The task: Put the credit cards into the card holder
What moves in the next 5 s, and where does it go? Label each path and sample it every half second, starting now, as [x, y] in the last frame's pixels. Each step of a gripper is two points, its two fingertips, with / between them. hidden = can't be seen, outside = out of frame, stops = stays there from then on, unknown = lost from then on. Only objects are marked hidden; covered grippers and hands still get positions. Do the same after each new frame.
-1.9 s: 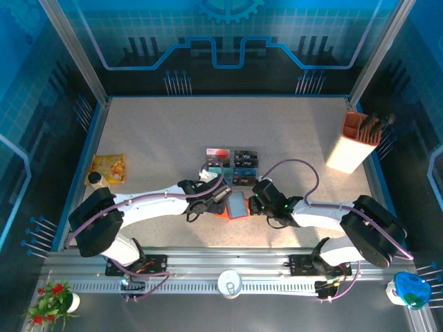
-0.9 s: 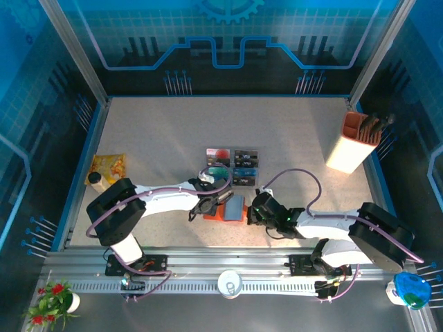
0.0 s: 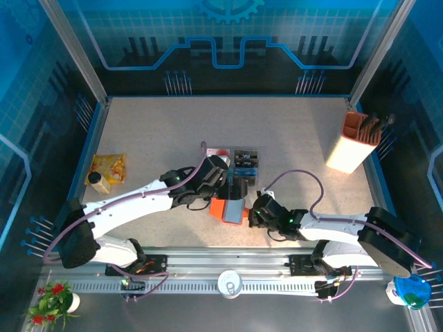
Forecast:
robot's left gripper: [219, 188]/[243, 188] [215, 200]/[237, 197] [210, 204]/[232, 204] [206, 208]/[228, 209] [205, 206]/[227, 208] [203, 206]/[224, 209] [205, 199]/[227, 201] [218, 198]/[239, 199] [208, 207]/[228, 210] [205, 207]/[225, 211] [205, 208]/[220, 211]
robot's right gripper: [251, 214]/[252, 214] [252, 211]/[252, 211] [250, 209]/[251, 209] [247, 201]/[248, 201] [238, 197]/[238, 197] [240, 199]/[241, 199] [238, 201]/[239, 201] [238, 200]/[238, 201] [237, 201]/[238, 201] [234, 201]/[235, 201] [233, 201]/[237, 201]

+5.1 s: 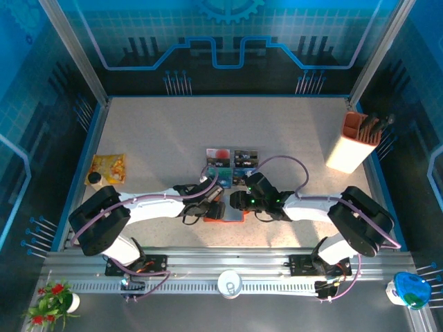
robot's left gripper: [205, 208]/[220, 211] [205, 208]/[220, 211] [203, 208]/[220, 212] [192, 200]/[214, 203] [183, 200]/[206, 200] [187, 199]/[209, 198] [191, 198]/[212, 198] [186, 201]/[205, 200] [188, 208]/[206, 209] [193, 211]/[212, 214] [190, 211]/[209, 214]
robot's right gripper: [232, 200]/[238, 200] [230, 200]/[237, 201] [227, 200]/[232, 201] [217, 195]/[227, 197] [208, 197]/[218, 199] [209, 198]/[219, 202] [213, 197]/[222, 201] [213, 195]/[221, 200] [212, 194]/[219, 200] [212, 194]/[219, 200] [212, 182]/[222, 185]

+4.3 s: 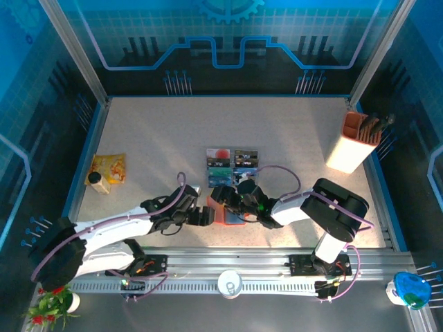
blue credit card: [220, 181] [220, 181] [220, 181] hidden hidden [221, 175] [220, 176] [219, 176] hidden [217, 164] [222, 181]
robot's right gripper: [212, 194]/[219, 200] [212, 188]/[220, 193] [210, 182]/[220, 184] [207, 179]/[218, 180] [206, 175]/[217, 175] [211, 165]/[221, 160] [216, 173]/[223, 166] [217, 174]/[223, 169] [218, 172]/[218, 171] [216, 164]/[216, 163] [230, 192]/[230, 192]

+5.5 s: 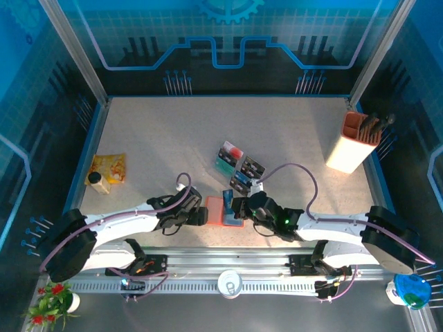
orange card holder wallet: [225, 212] [225, 212] [225, 212] [224, 212] [225, 212] [225, 212] [224, 213] [224, 213] [216, 213] stops
blue credit card: [228, 202] [229, 203] [226, 205] [227, 208] [228, 209] [226, 210] [225, 212] [225, 213] [217, 214] stops
robot's right gripper: [233, 200]/[234, 200] [234, 202]/[234, 202] [232, 204]/[232, 204] [233, 206]/[233, 206] [234, 207]/[234, 207] [233, 208]/[233, 209] [230, 210]/[231, 210] [231, 213]/[232, 213] [224, 213]/[224, 214] [217, 212]/[221, 213] [218, 209]/[225, 209]

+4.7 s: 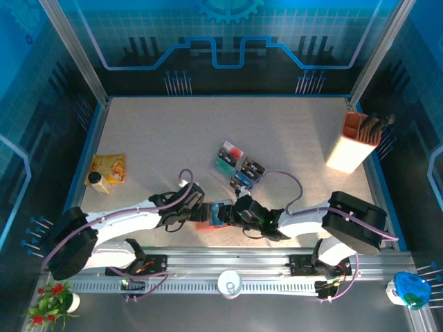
robot's right gripper: [220, 212]/[226, 213] [219, 209]/[225, 208] [219, 211]/[222, 211] [215, 212]/[218, 212] [212, 214]/[214, 214] [220, 214]/[223, 213] [227, 216]/[234, 216] [224, 214]/[231, 214] [224, 211]/[227, 212] [221, 209]/[223, 210] [225, 208]/[225, 208]

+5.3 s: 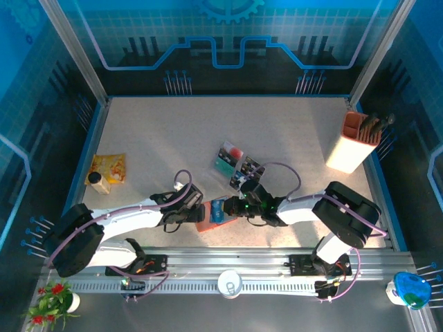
blue credit card: [217, 212] [216, 213] [215, 214] [211, 214] [209, 215] [209, 215] [214, 215] [221, 215] [221, 215] [219, 215] [217, 215]
robot's right gripper: [224, 207]/[224, 207] [223, 207]/[223, 207] [220, 209]/[221, 209] [213, 210]/[213, 210] [223, 201]/[230, 200] [228, 204]/[238, 201] [236, 203]/[236, 203] [243, 210]/[250, 209] [236, 206]/[237, 205] [226, 209]/[226, 209] [216, 210]/[216, 210]

